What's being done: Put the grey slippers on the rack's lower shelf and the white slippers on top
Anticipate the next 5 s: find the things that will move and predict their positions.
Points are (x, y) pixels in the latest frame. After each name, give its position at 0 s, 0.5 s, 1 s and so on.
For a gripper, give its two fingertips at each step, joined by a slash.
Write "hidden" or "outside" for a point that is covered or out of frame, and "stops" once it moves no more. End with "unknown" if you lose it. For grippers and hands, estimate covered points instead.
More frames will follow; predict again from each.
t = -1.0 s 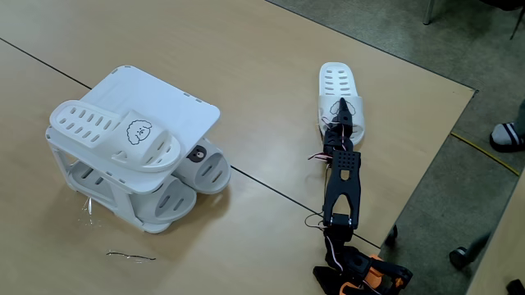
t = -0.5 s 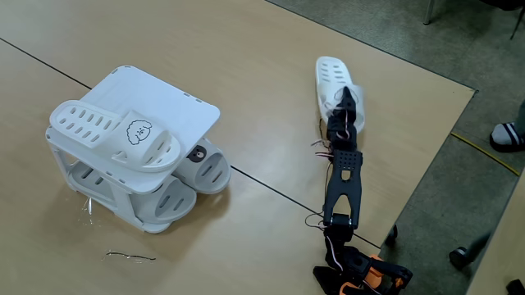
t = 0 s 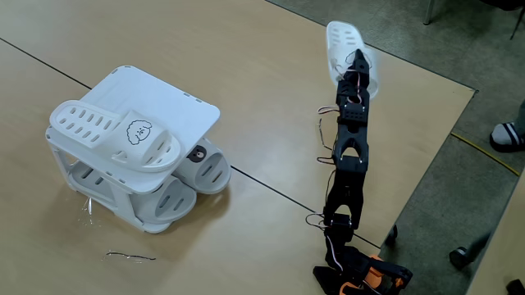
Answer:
white slipper with dog drawing: (352, 61) (323, 34) (249, 66) (182, 96) (157, 100) stops
gripper: (357, 51)/(357, 51) (329, 32)/(329, 32) (248, 51)/(248, 52) (205, 82)/(205, 83) (177, 79)/(177, 80) (169, 82)/(169, 84) (169, 92)/(169, 105) (191, 100)/(191, 113) (251, 70)/(251, 70) (325, 141)/(325, 141) (372, 183)/(372, 183)

